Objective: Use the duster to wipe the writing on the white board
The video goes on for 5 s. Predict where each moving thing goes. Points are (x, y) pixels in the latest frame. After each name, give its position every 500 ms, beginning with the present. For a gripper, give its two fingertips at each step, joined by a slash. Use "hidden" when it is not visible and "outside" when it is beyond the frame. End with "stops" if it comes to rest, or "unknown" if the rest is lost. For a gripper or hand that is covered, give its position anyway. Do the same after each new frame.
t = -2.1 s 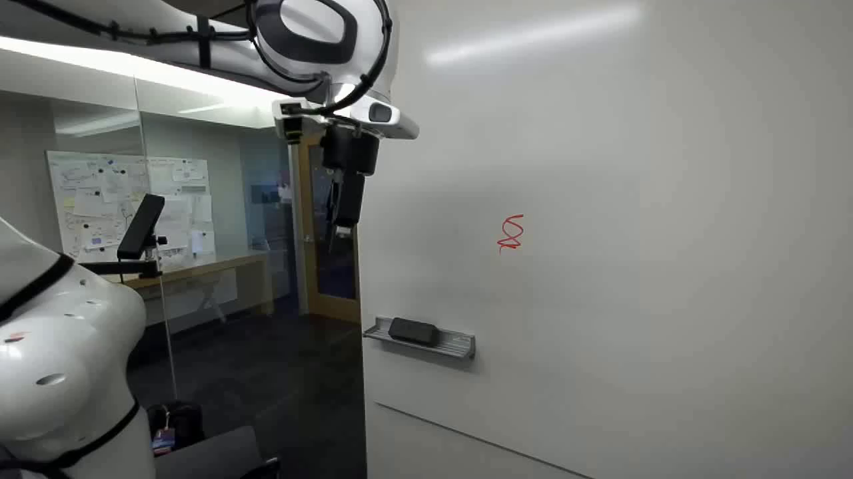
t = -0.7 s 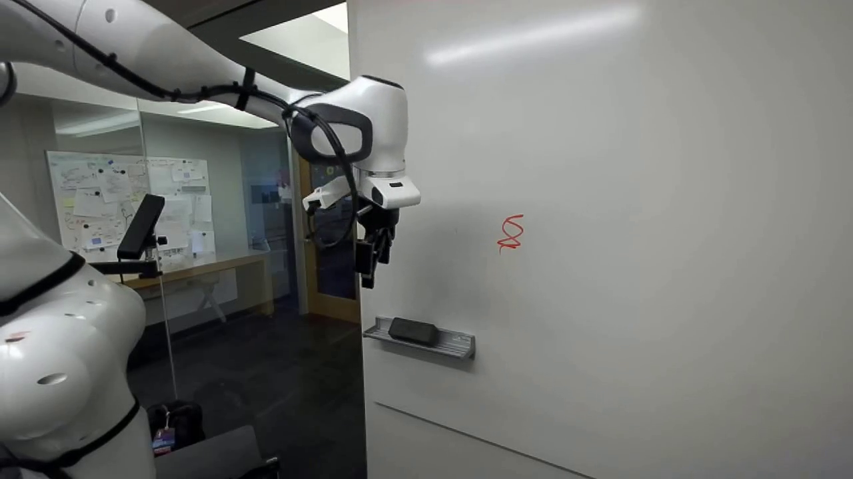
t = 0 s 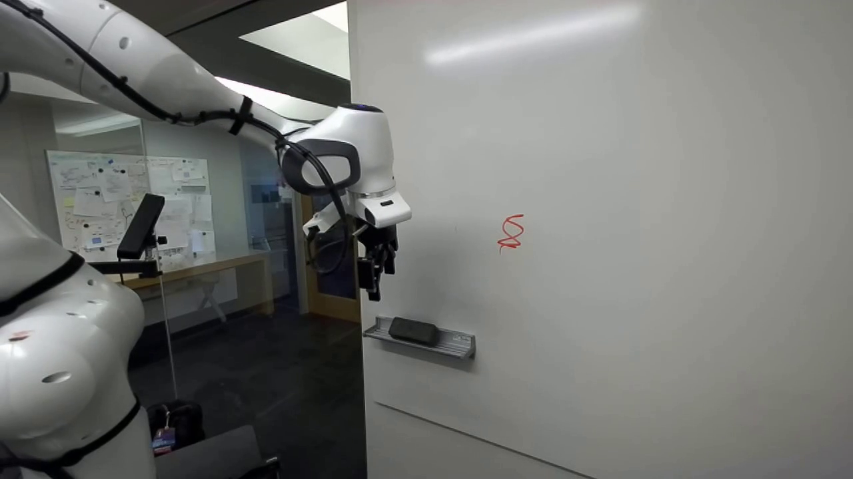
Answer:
gripper: (378, 298)/(390, 273) (384, 297)/(396, 268) (381, 312)/(392, 280) (395, 332)/(404, 299) (400, 337)/(408, 305) (399, 336)/(408, 304) (403, 339)/(413, 308) (405, 344)/(414, 314) (408, 347)/(415, 319) stops

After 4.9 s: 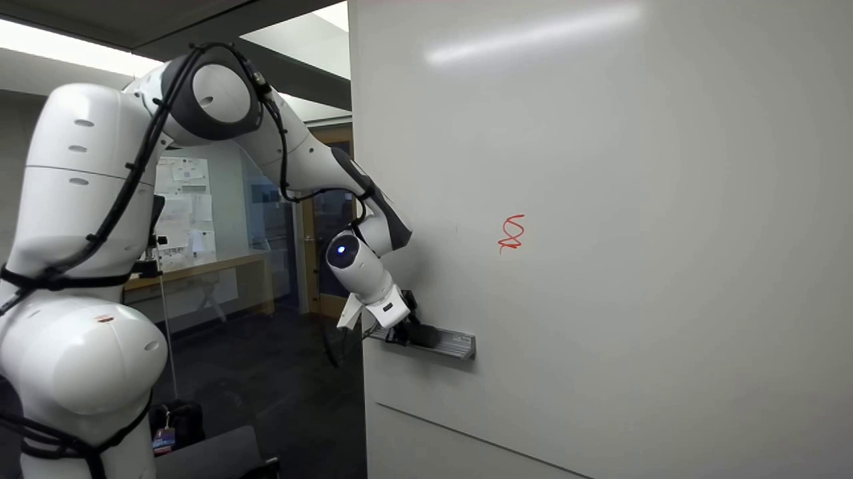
black whiteboard duster: (416, 334) (420, 329) (426, 321) (430, 299) (434, 278) (443, 256) (474, 234) (500, 221) (505, 221) (514, 217) (520, 216)
gripper: (410, 344)/(415, 326) (415, 340)/(418, 322) (422, 332)/(426, 314) (440, 310)/(443, 288) (442, 274)/(442, 251) (434, 273)/(434, 250) (467, 245)/(465, 222) (495, 236)/(494, 212) (499, 236)/(498, 212) (508, 232)/(507, 208) (514, 230)/(514, 207)

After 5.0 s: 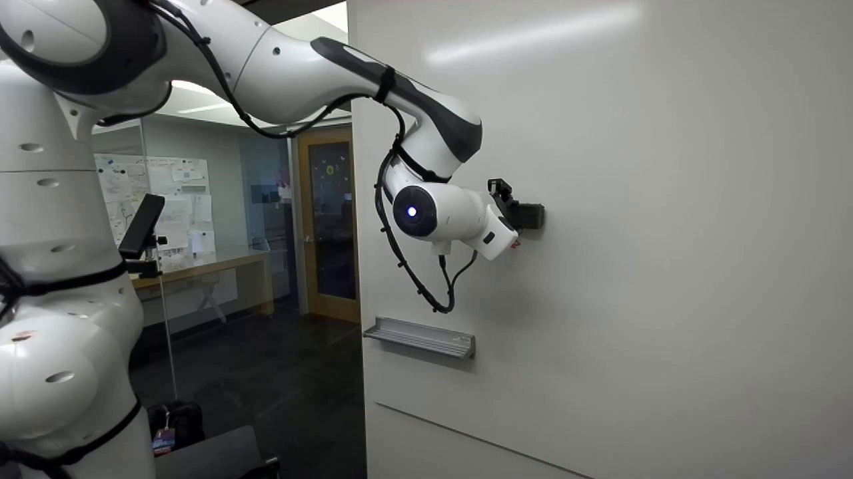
black whiteboard duster: (520, 216) (522, 222) (524, 228) (521, 249) (517, 267) (511, 273) (473, 283) (440, 306) (430, 312) (422, 316) (416, 324)
gripper: (514, 230)/(514, 207) (517, 232)/(517, 209) (517, 242)/(518, 219) (514, 262)/(516, 240) (508, 282)/(510, 260) (504, 286)/(507, 264) (468, 296)/(470, 275) (435, 316)/(438, 297) (426, 322)/(430, 302) (419, 324)/(422, 305) (413, 333)/(416, 315)

